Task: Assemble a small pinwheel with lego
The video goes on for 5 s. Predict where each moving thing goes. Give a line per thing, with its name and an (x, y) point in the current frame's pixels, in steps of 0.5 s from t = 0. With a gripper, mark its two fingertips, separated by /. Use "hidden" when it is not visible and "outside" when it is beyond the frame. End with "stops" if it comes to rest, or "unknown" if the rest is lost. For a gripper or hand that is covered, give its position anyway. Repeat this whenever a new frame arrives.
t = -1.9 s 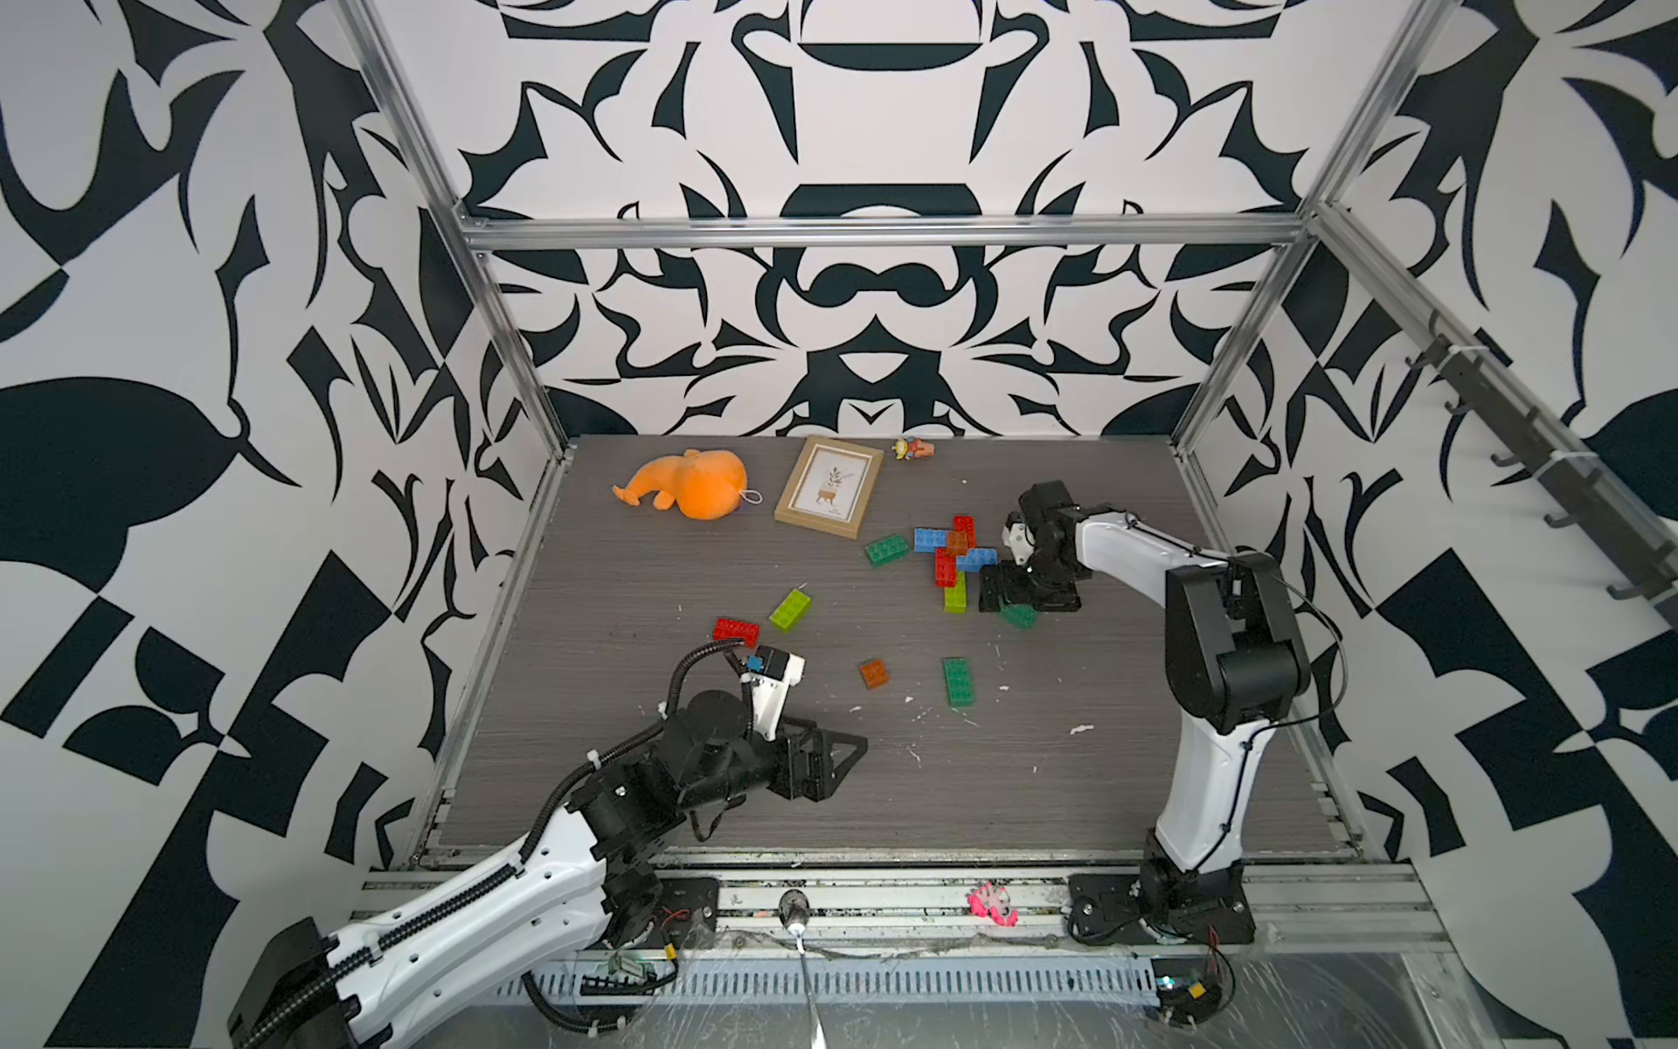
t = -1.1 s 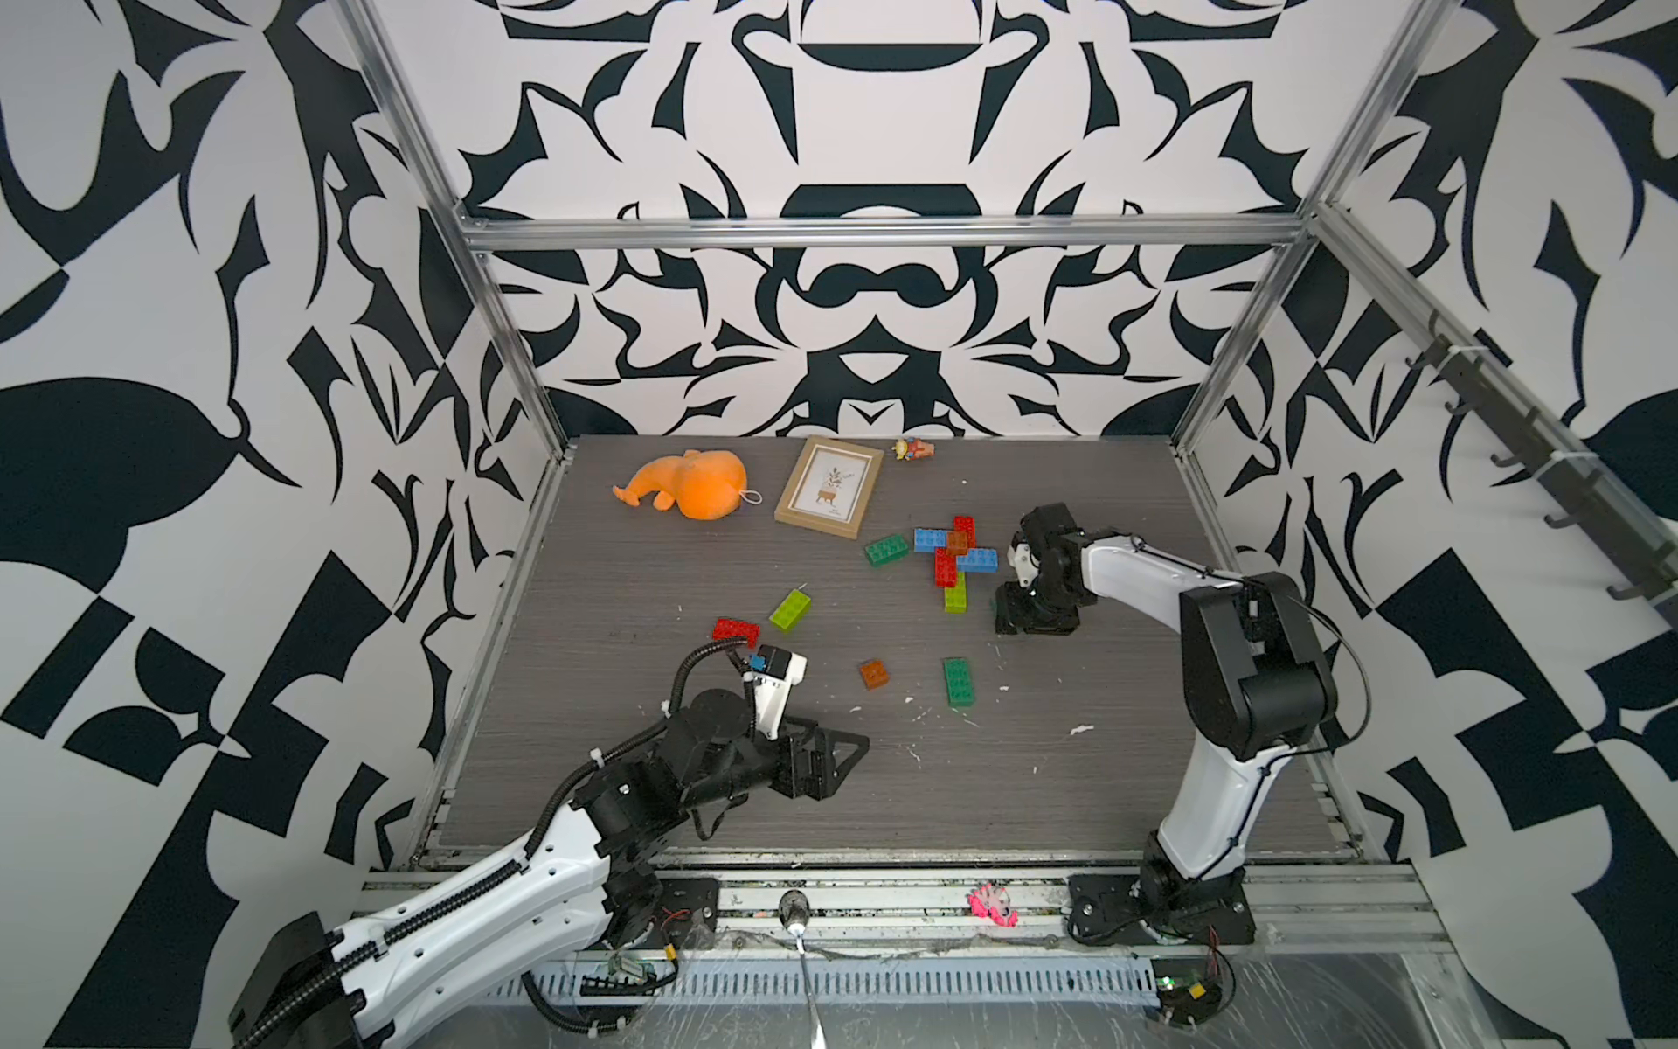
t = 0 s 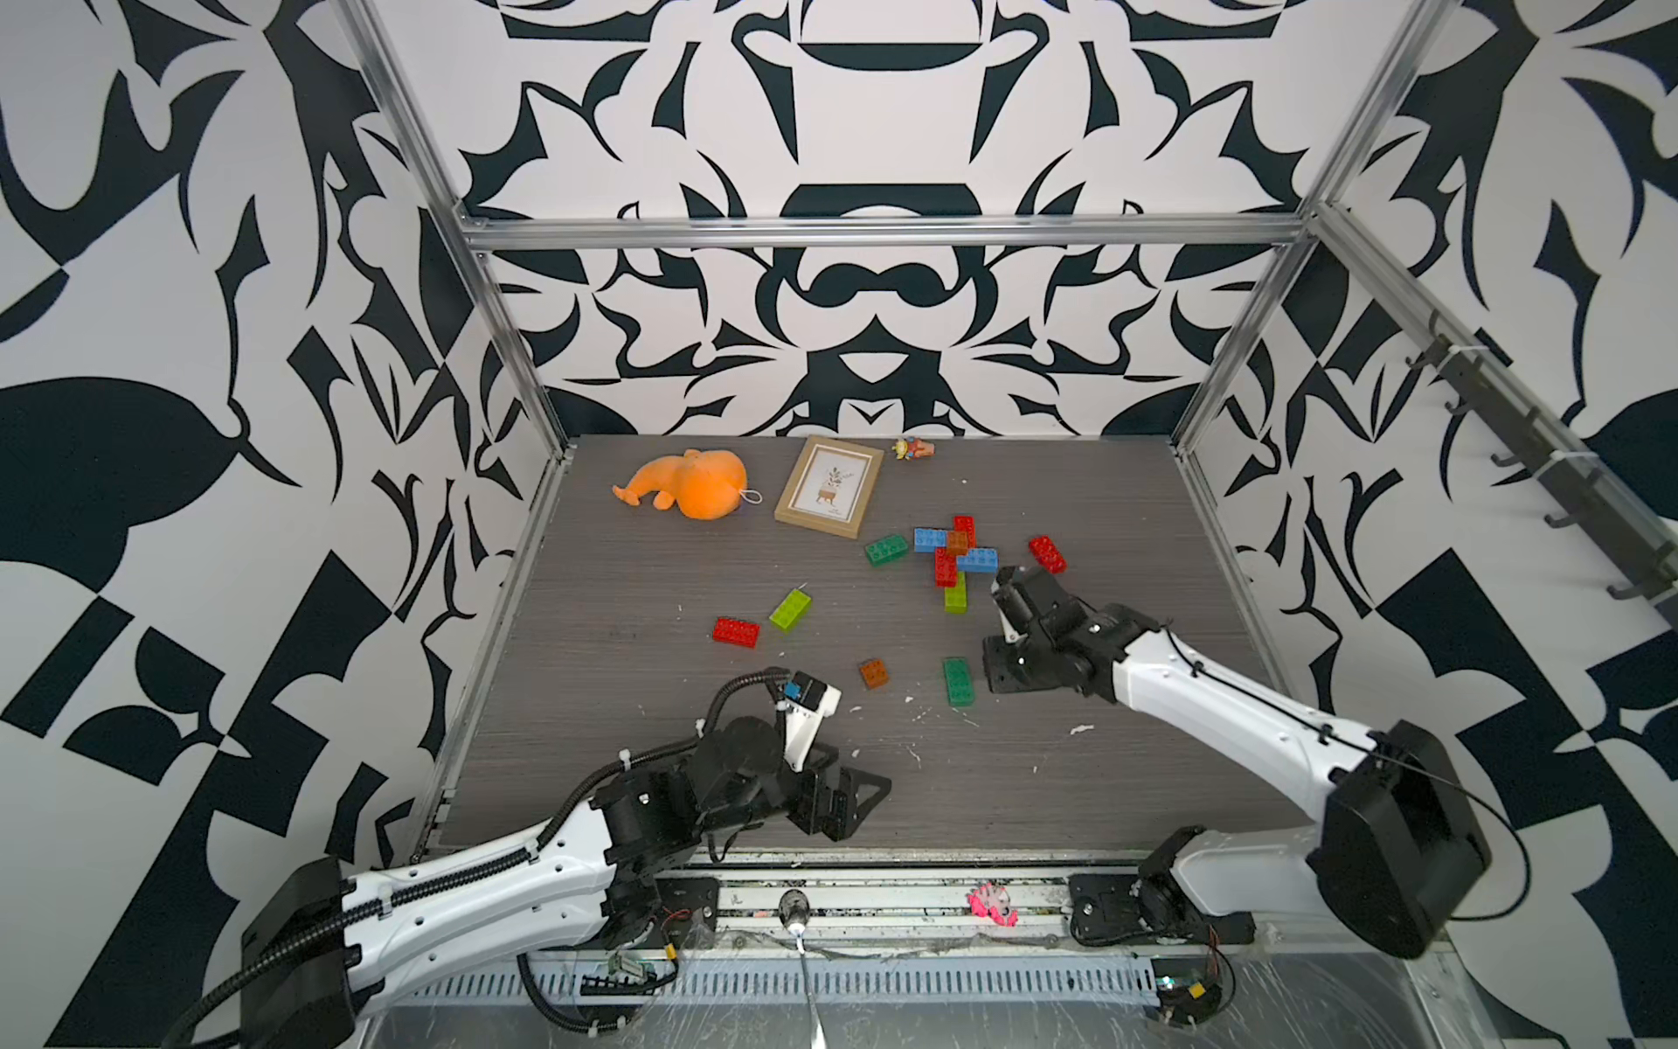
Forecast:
left gripper: (891, 782)/(868, 800) (903, 783)/(878, 803) (908, 783)/(883, 804) (901, 783)/(879, 802) (897, 783)/(875, 802) (897, 782)/(873, 802) (916, 728)/(894, 745) (935, 674)/(914, 686) stops
right gripper: (991, 687)/(1012, 690) (968, 744)/(999, 744) (949, 774)/(987, 771) (942, 759)/(981, 758) (942, 747)/(980, 747) (937, 742)/(979, 742) (977, 666)/(1004, 646) (1018, 583)/(1034, 551) (1022, 545)/(1064, 555) (1026, 548)/(1063, 559) (1033, 553)/(1061, 561)

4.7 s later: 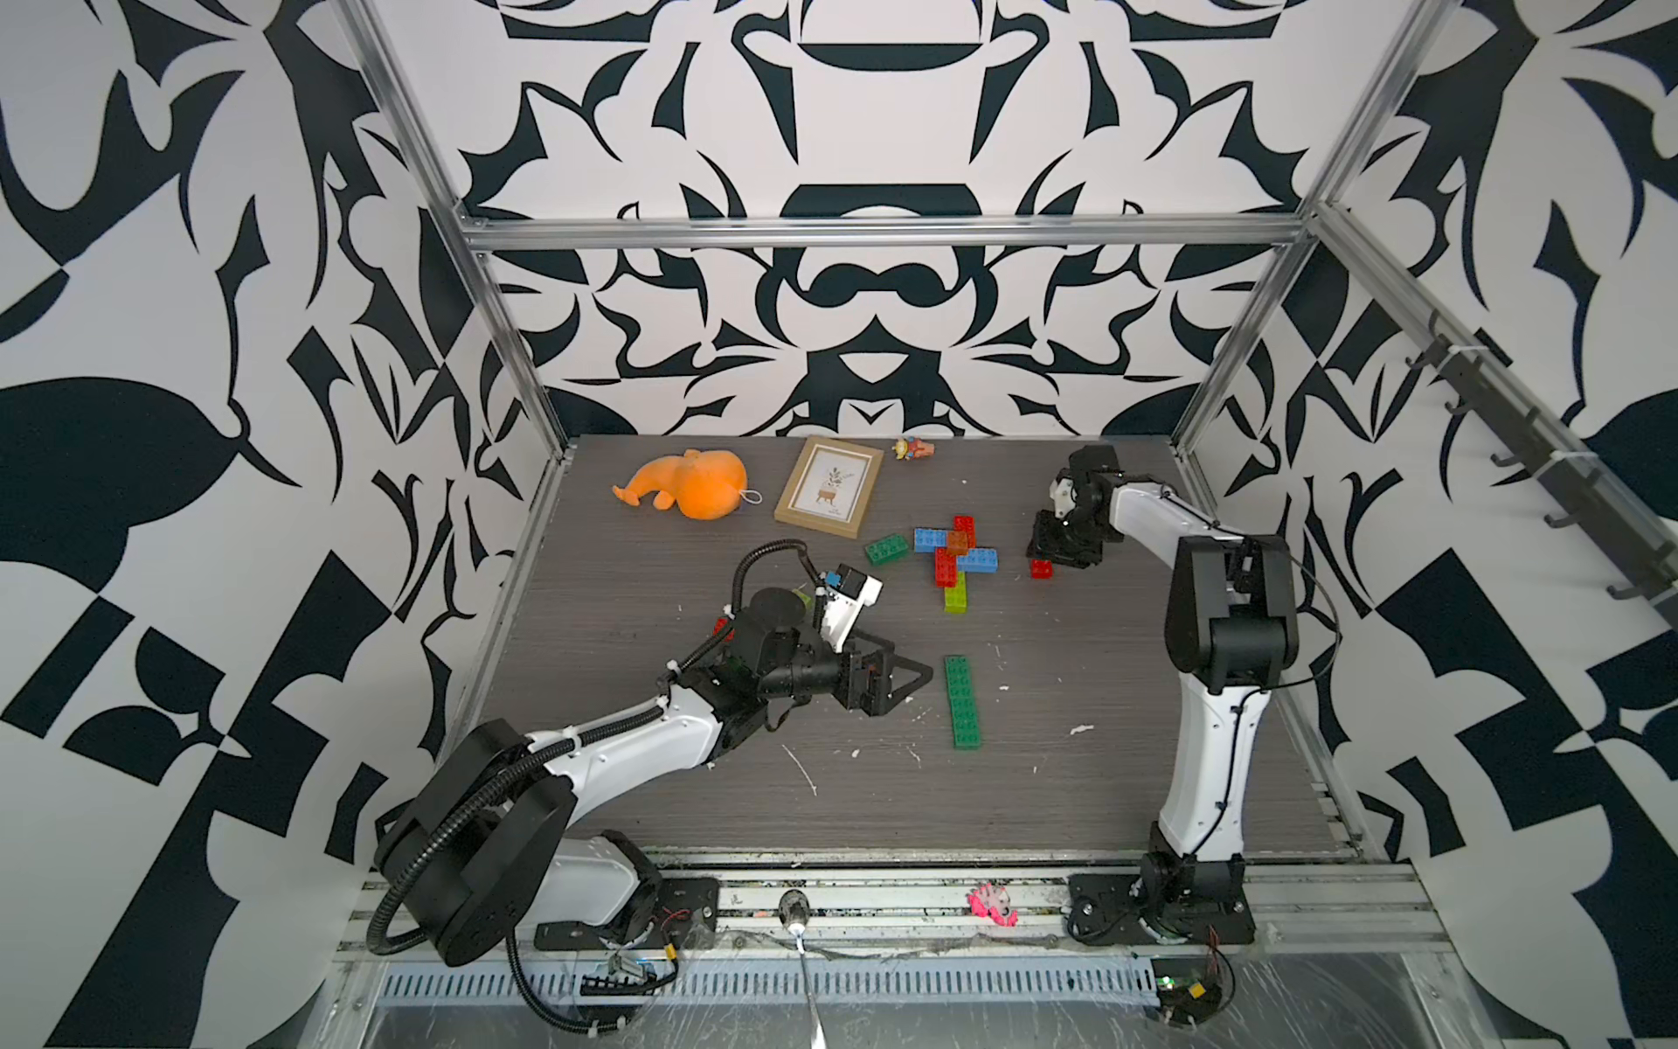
red lego brick: (1041, 559) (1046, 561) (1051, 569) (992, 674) (978, 696) (976, 697) (973, 698) (973, 698) (976, 699) (981, 700) (970, 692)
left gripper: (933, 671)/(915, 682) (933, 671)/(915, 682) (920, 671)/(902, 682) (903, 761)/(878, 778) (906, 789)/(878, 805) (914, 801)/(885, 814) (923, 813)/(891, 823) (923, 811)/(891, 823) (923, 808)/(893, 821) (923, 805)/(894, 818) (915, 790)/(887, 805)
right gripper: (1028, 553)/(1059, 561) (1036, 553)/(1062, 561) (1041, 561)/(1059, 582) (982, 668)/(1002, 689) (968, 691)/(990, 710) (965, 693)/(988, 709) (962, 695)/(986, 708) (962, 695)/(986, 708) (965, 698)/(988, 712) (968, 703)/(991, 716) (957, 696)/(981, 706)

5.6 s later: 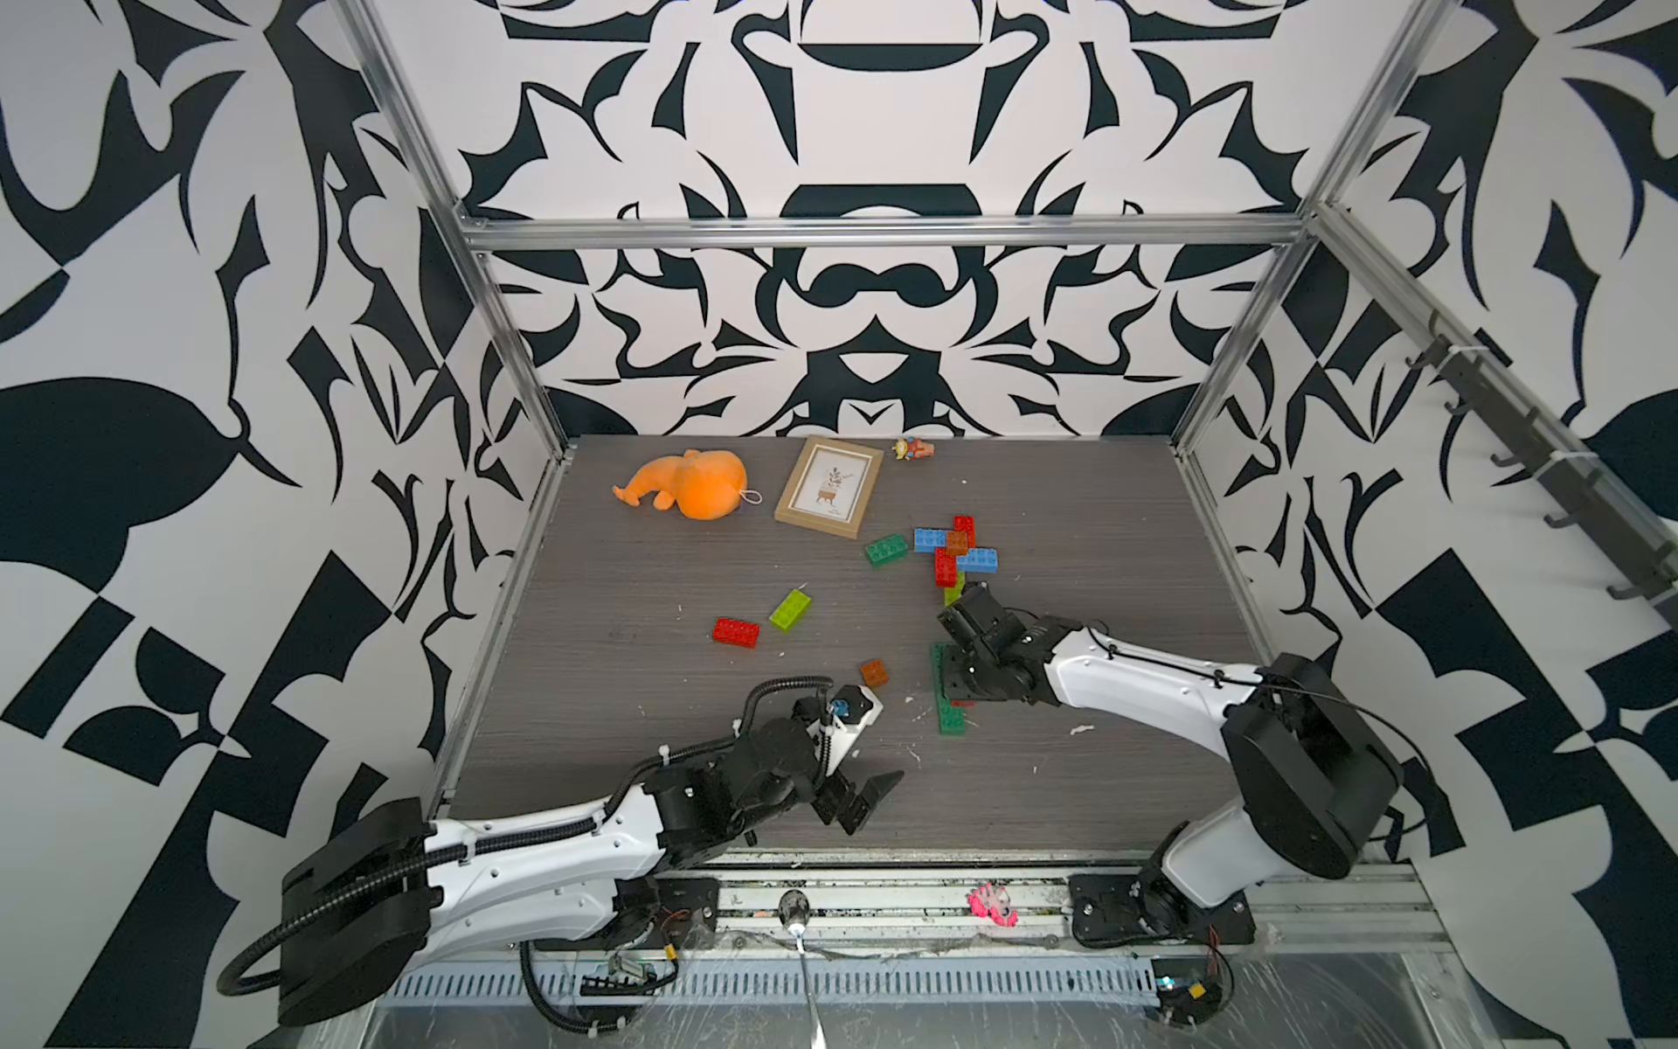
lime green lego brick: (789, 608) (789, 608) (789, 608) hidden hidden hidden hidden (792, 608) (805, 608) (820, 608) (856, 636)
left gripper: (905, 771)/(878, 789) (896, 751)/(872, 770) (886, 730)/(867, 750) (866, 691)/(852, 716) (842, 646)/(831, 677) (818, 601)/(810, 637) (806, 599)/(808, 632) (794, 598)/(805, 627) (805, 599)/(816, 626) (816, 600)/(829, 625) (851, 626)/(859, 652)

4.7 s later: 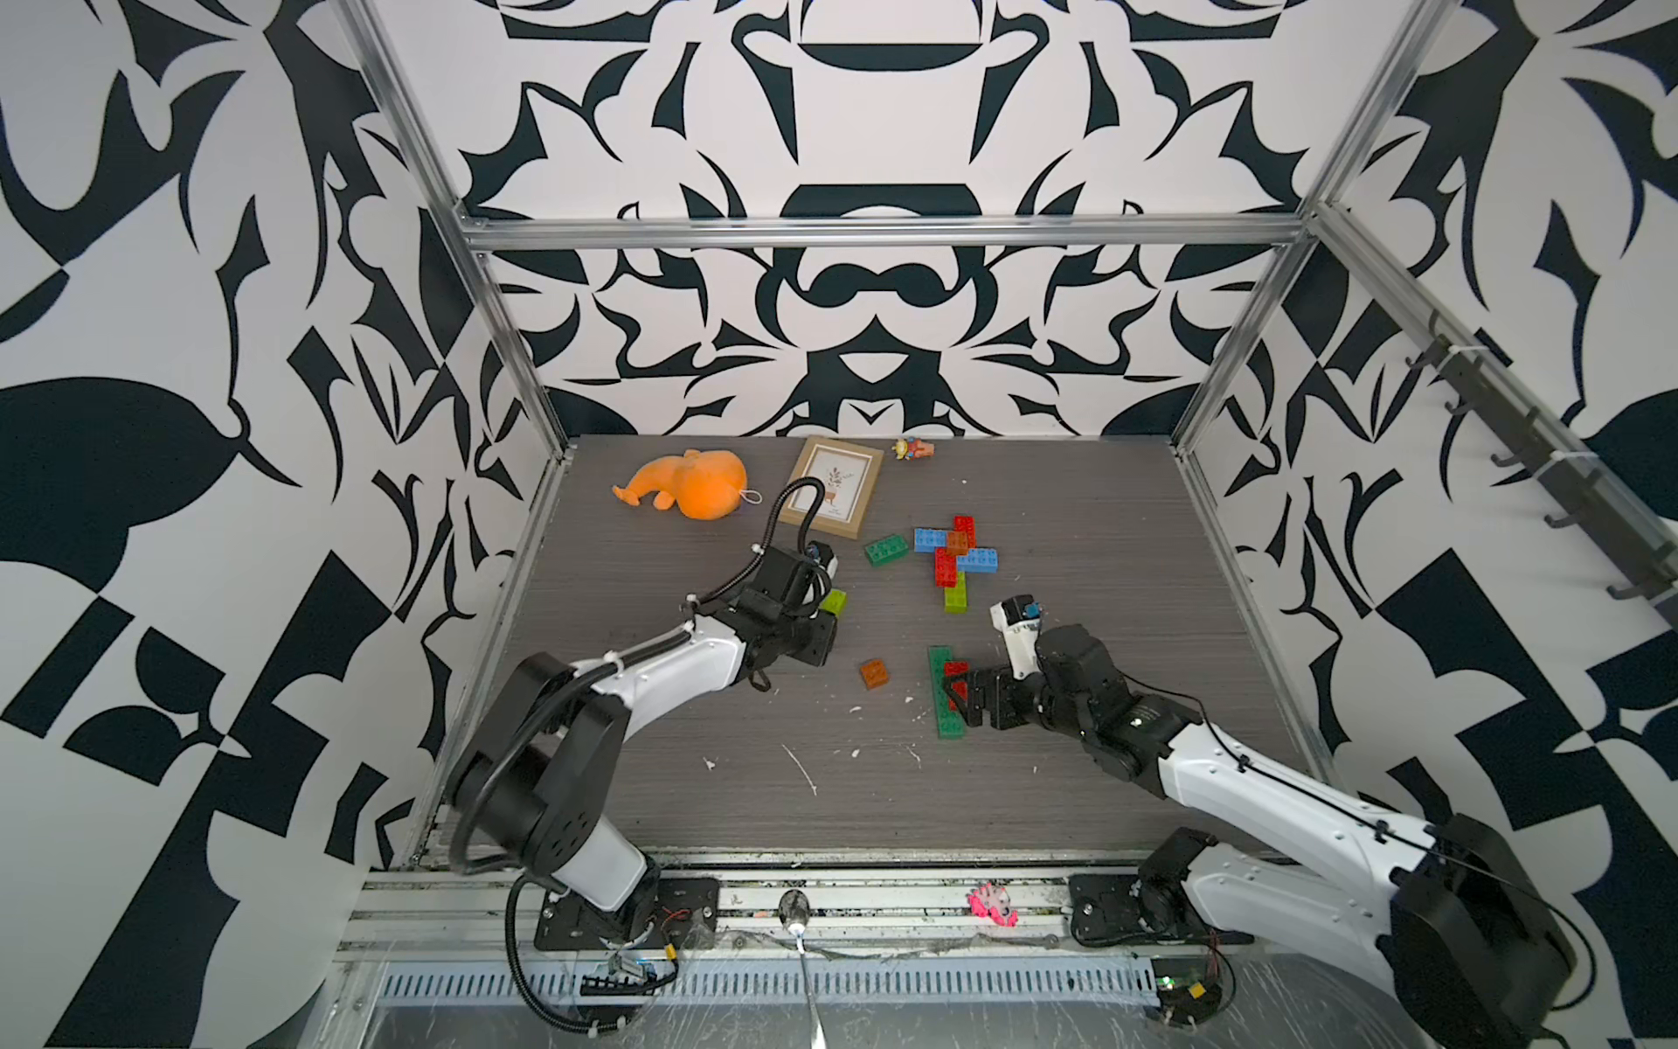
lime green lego brick: (826, 608) (876, 654) (926, 700) (930, 697) stops
left gripper: (821, 601)/(834, 624) (870, 643)/(876, 671) (920, 684)/(918, 719) (927, 681)/(922, 715) stops

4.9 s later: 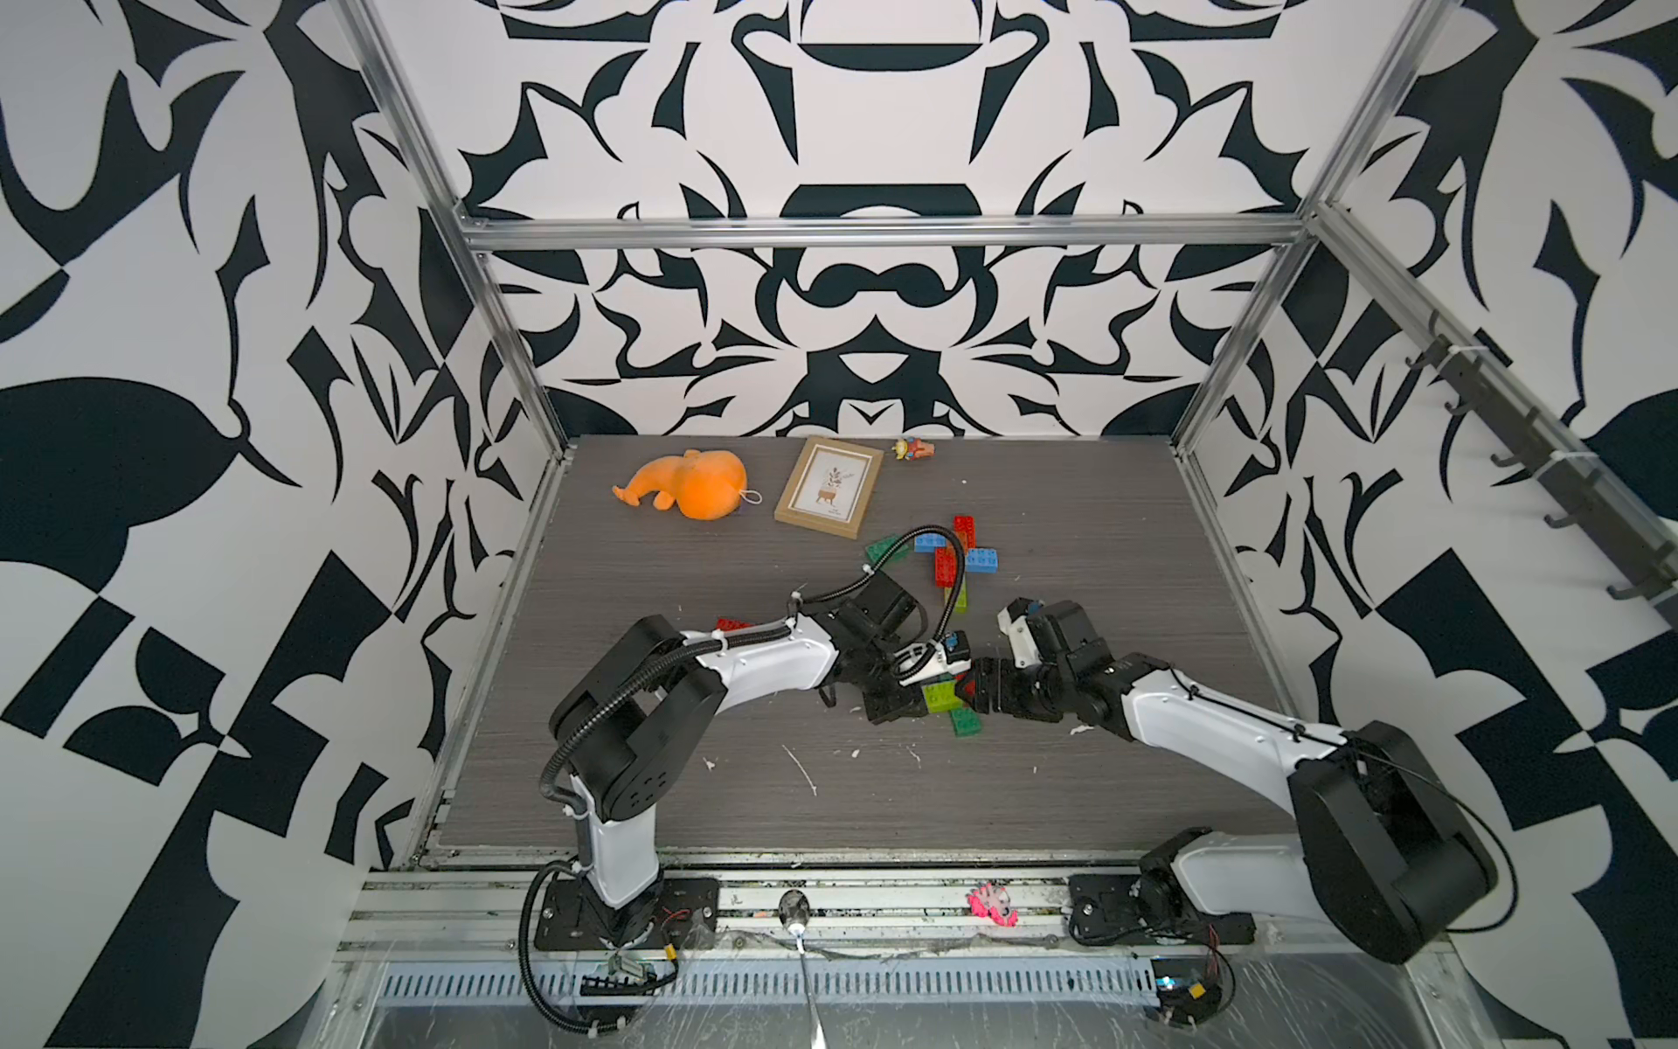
left gripper: (933, 679)/(933, 713) (932, 679)/(933, 713) (928, 677)/(931, 711) (926, 674)/(933, 705) (914, 676)/(911, 704) (889, 675)/(871, 699) (834, 657)/(829, 695) (815, 653)/(819, 693) (815, 656)/(813, 682) (794, 656)/(776, 674) (746, 649)/(750, 676)
right gripper: (957, 674)/(968, 705) (956, 673)/(966, 703) (952, 669)/(962, 698) (952, 656)/(960, 684) (950, 649)/(958, 679) (948, 649)/(956, 680) (942, 666)/(953, 694) (934, 670)/(948, 697) (926, 692)/(944, 719) (936, 698)/(960, 726) (940, 707)/(966, 735)

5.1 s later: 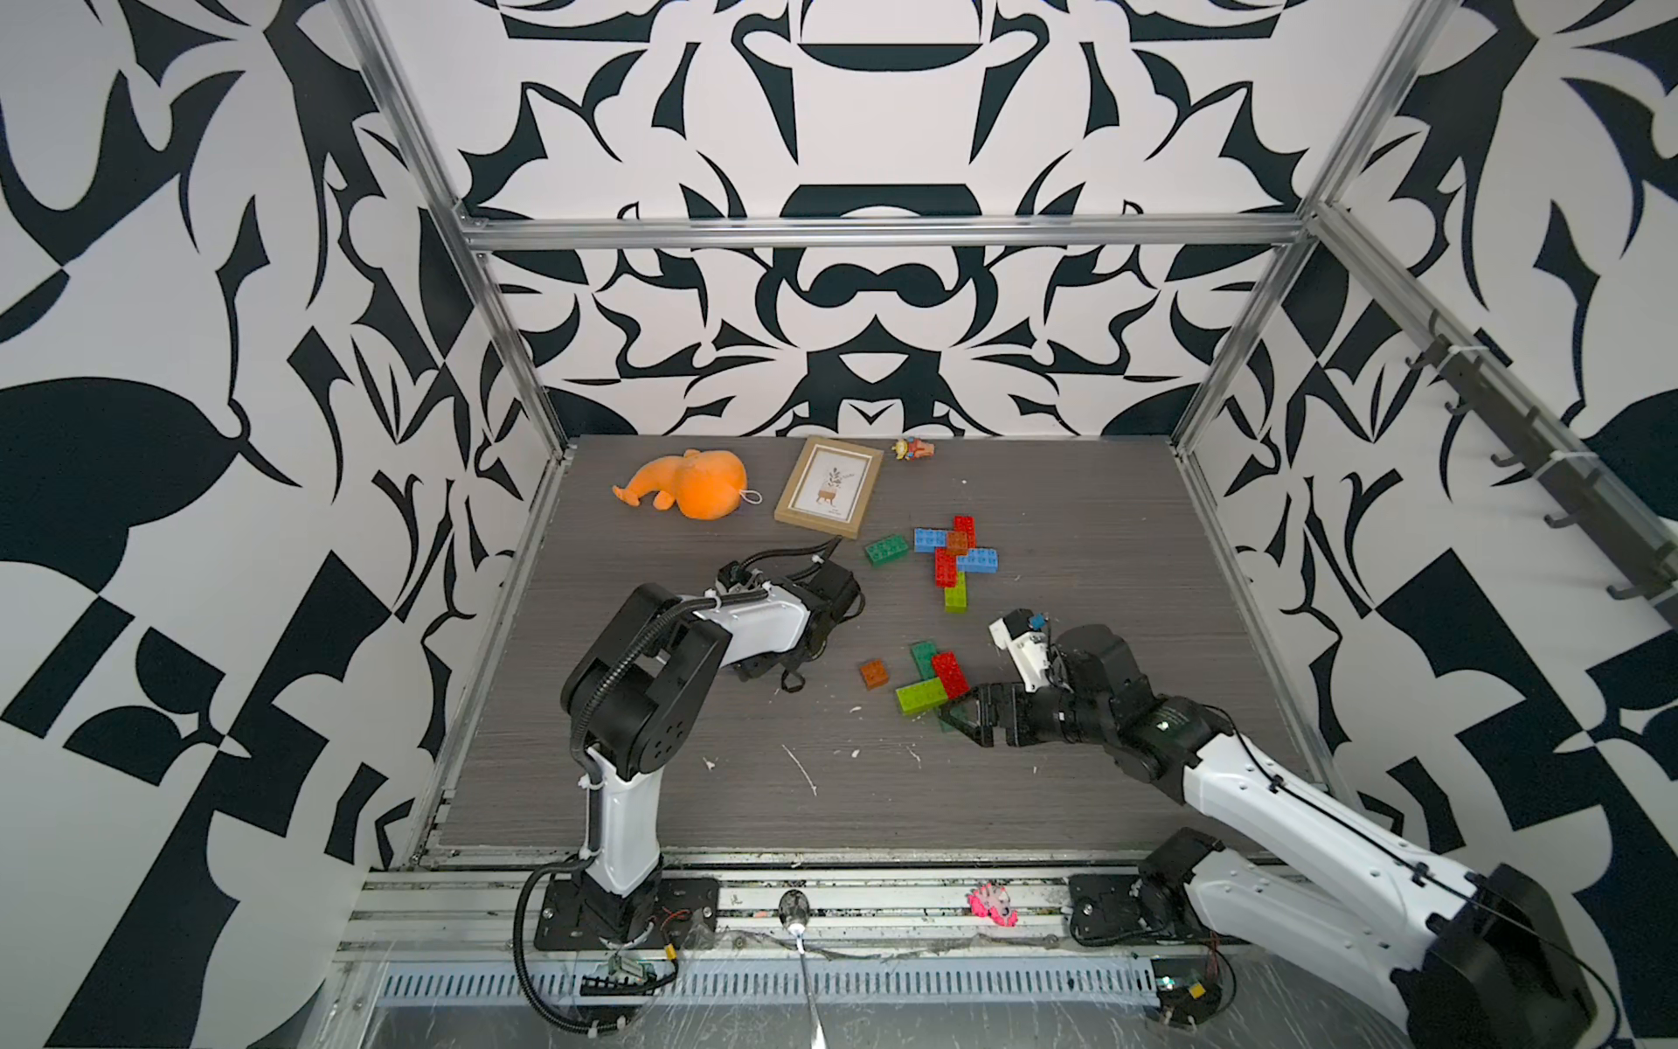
red lego brick: hidden hidden hidden (826, 705) (824, 722) (822, 731) (825, 741) (837, 757) (873, 758) (914, 748) (928, 742)
left gripper: (734, 648)/(745, 677) (738, 648)/(751, 677) (786, 671)/(805, 689) (810, 700)/(837, 711) (809, 720)/(837, 729) (806, 728)/(835, 735) (810, 737)/(839, 743) (821, 750)/(852, 759) (857, 751)/(889, 761) (898, 743)/(929, 752) (912, 737)/(941, 747)

